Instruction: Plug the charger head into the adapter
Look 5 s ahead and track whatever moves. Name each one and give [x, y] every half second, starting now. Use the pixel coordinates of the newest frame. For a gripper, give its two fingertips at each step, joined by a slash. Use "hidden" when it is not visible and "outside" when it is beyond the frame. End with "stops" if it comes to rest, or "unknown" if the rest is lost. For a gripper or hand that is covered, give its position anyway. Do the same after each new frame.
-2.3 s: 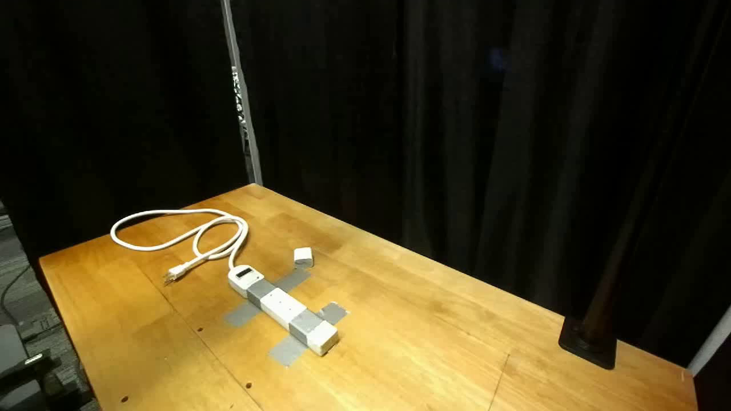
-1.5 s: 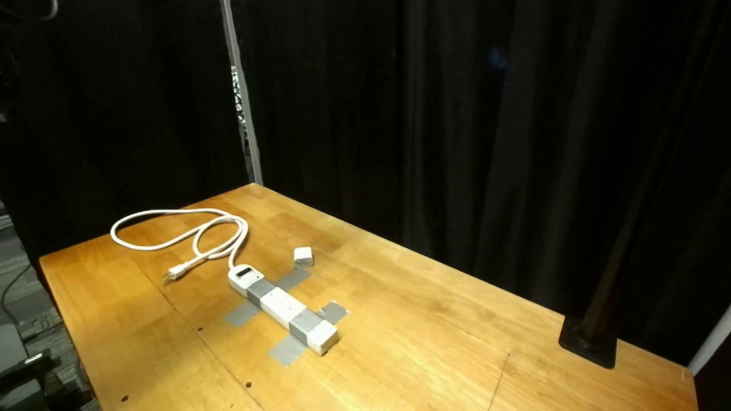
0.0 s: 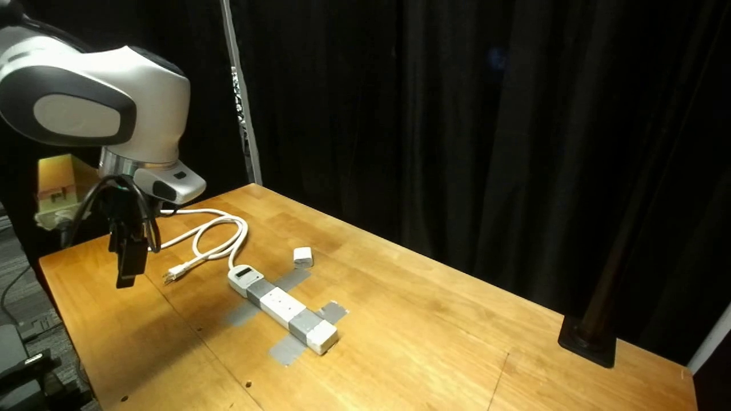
gripper: [125, 287]/[116, 254] [123, 295]/[114, 262] [232, 274]/[207, 256] [309, 251]/[280, 239] [312, 245]/[285, 228] [304, 243]/[276, 226] [311, 228]/[278, 214] [329, 226]/[294, 219] [311, 239]/[275, 234] [317, 249]/[281, 246] [317, 256]/[280, 255]

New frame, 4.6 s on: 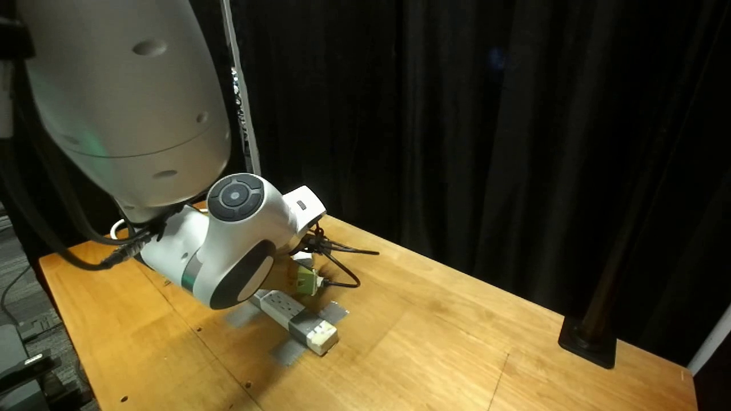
white charger head: [303, 257] [303, 257] [305, 259] hidden [362, 240] [322, 242] [299, 263] [279, 284] [295, 278] [308, 274] [311, 272]
gripper: [318, 251]/[282, 248] [315, 256]/[279, 256] [309, 256]/[290, 258] [332, 256]/[315, 258] [374, 239]/[354, 244] [335, 243]/[311, 247] [300, 274]/[274, 278] [294, 285]/[265, 290] [301, 286]/[273, 293] [322, 268]/[304, 280] [320, 268]/[304, 282]

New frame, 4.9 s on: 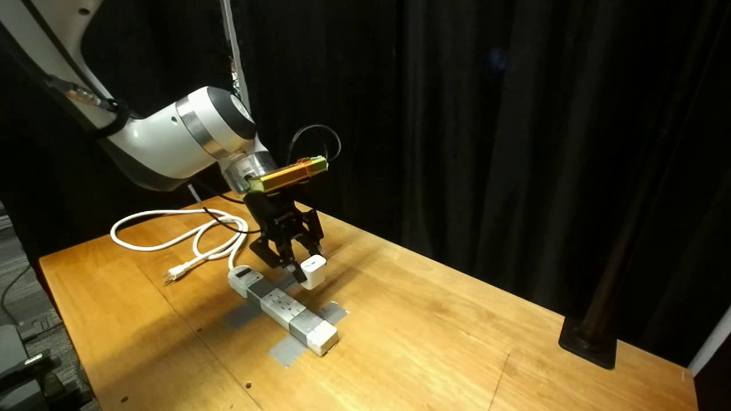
white charger head: [312, 272] [302, 275] [288, 279] [283, 284] stops
gripper: [322, 267]/[305, 281] [312, 271]/[295, 284] [299, 274]/[281, 288] [292, 284]/[273, 297] [290, 286]/[270, 299] [288, 287]/[267, 301] [291, 287]/[270, 302] [292, 288]/[272, 302] [290, 287]/[270, 301] stops

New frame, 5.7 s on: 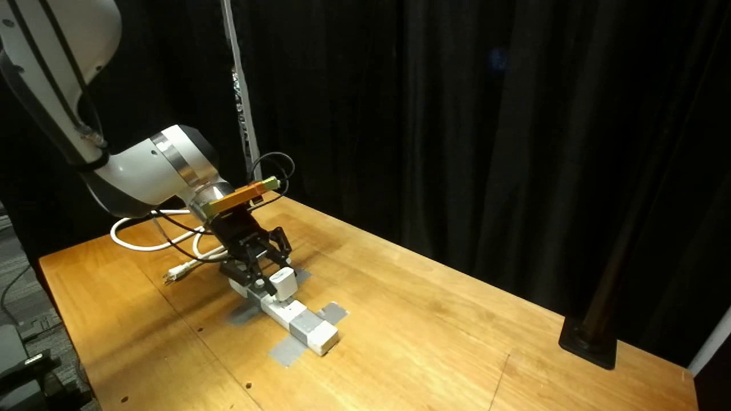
white charger head: [282, 284] [300, 279] [311, 268] [308, 262] [289, 268] [272, 273] [268, 276] [269, 279] [271, 281] stops
gripper: [293, 278]/[276, 292] [311, 274]/[297, 288] [323, 260]/[309, 273] [320, 256]/[306, 267] [302, 261]/[286, 271] [283, 270]/[265, 281] [279, 272]/[260, 284] [282, 274]/[263, 286] [282, 278]/[263, 290] stops

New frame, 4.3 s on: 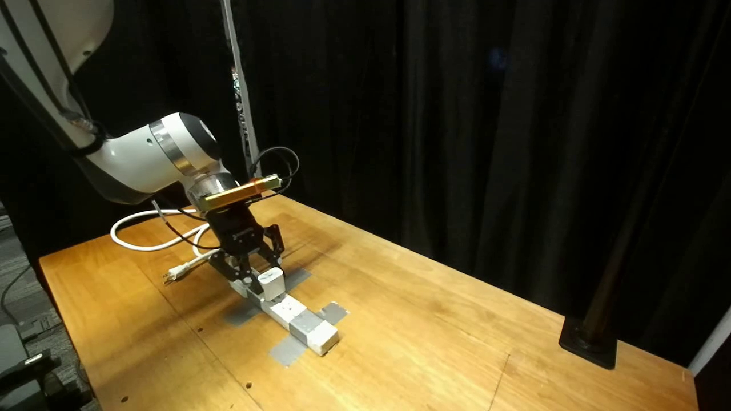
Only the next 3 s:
gripper: [282, 279]/[263, 292] [284, 279]/[265, 292] [284, 282]/[265, 295] [284, 284]/[266, 297] [284, 285]/[266, 297] [285, 296]/[249, 320] [320, 271]/[283, 293]

